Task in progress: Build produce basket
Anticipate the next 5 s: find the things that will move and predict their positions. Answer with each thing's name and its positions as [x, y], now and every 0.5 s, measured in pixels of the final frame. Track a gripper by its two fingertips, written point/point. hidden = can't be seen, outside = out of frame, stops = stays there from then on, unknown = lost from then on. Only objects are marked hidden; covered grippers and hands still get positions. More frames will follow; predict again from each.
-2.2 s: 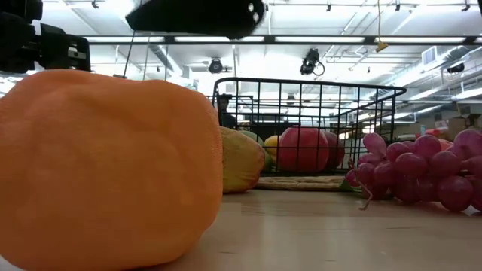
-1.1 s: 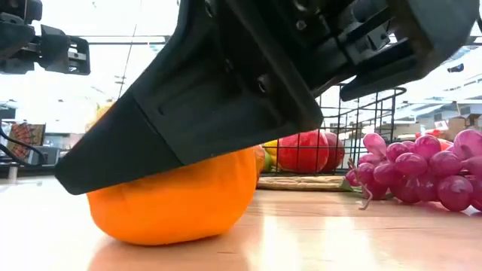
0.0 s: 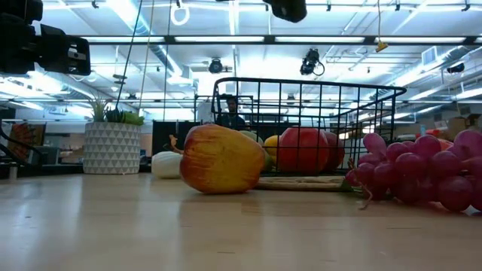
orange: hidden [242, 0] [253, 8] [249, 7] [244, 6] [245, 0] [245, 0] [246, 0] [248, 0] [252, 0] [260, 54]
robot's right gripper: outside outside/[228, 22] outside/[231, 32] [242, 3]/[214, 6] [241, 21]/[212, 5] outside outside/[227, 6] outside/[234, 20] outside/[237, 25] outside/[234, 19] [234, 50]/[254, 74]

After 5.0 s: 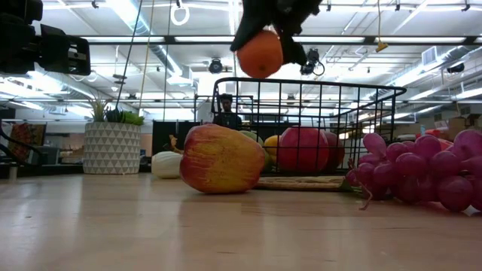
orange: [260, 54] [250, 105] [251, 119] [254, 142] [255, 150] stops
robot's right gripper: [234, 50]/[254, 74] [222, 110]/[245, 127] [224, 122]/[250, 141] [221, 117]/[248, 139] [217, 108]/[247, 134] [225, 8]/[249, 41] outside/[277, 13] [399, 43]/[407, 59] outside outside outside

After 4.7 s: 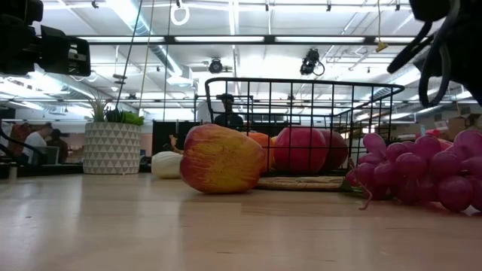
robot's right gripper: outside outside outside outside/[474, 134] outside outside outside outside outside/[412, 60] outside outside

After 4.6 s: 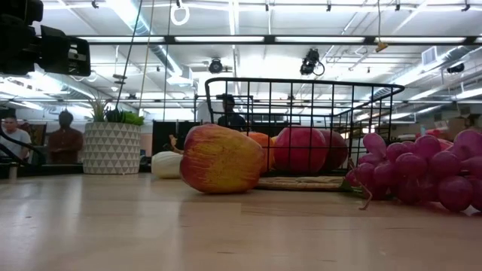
red pomegranate: hidden hidden hidden [294, 26] [289, 50] [278, 34] [278, 37] [305, 65] [328, 91] [338, 105] [348, 119]
robot's right gripper: outside outside outside [302, 46]/[290, 9] [299, 69]/[283, 31] [276, 41]/[282, 25] [273, 18]/[284, 51] [289, 49]/[299, 73] [328, 82]/[330, 100] [348, 108]/[346, 124] [351, 110]/[344, 126]

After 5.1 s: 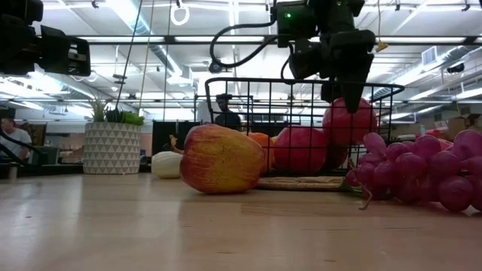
red pomegranate: [349, 122] [346, 124] [342, 125] [340, 124] [339, 122] [342, 120] [346, 119] [334, 114] [305, 101] [288, 99] [287, 99]
robot's right gripper: [351, 110]/[343, 126] [344, 116]/[339, 127] [339, 118]/[343, 127] [332, 116]/[337, 128] [329, 107]/[344, 126] [325, 110]/[343, 126] [337, 110]/[350, 124] [330, 106]/[342, 119] [293, 86]/[311, 111] [279, 81]/[295, 106] [283, 84]/[290, 105]

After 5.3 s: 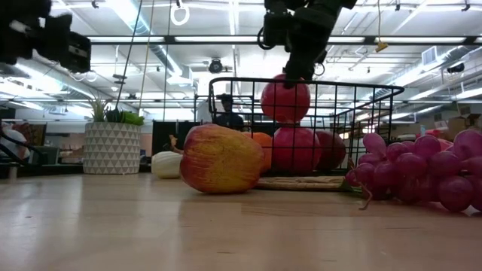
red pomegranate: [285, 99] [281, 106] [282, 94] [284, 82] [293, 83] [336, 136] [346, 146] stops
robot's left gripper: [71, 21]/[36, 2] [107, 6]/outside [169, 42]/[167, 27] [214, 54]/[219, 41] [272, 53]/[280, 40] [307, 83]/[315, 71] [286, 56]/[290, 44] [233, 59]/[234, 48] [202, 83]/[202, 74] [196, 94]/[202, 92] [197, 118]/[200, 120]
robot's right gripper: [286, 85]/[284, 103] [279, 96]/[281, 108] [277, 107]/[281, 117] [275, 76]/[276, 91] [296, 65]/[293, 85] [311, 64]/[310, 83] [332, 77]/[333, 89] [348, 108]/[346, 116] [344, 103]/[338, 111] [329, 56]/[322, 73] [336, 53]/[323, 72]

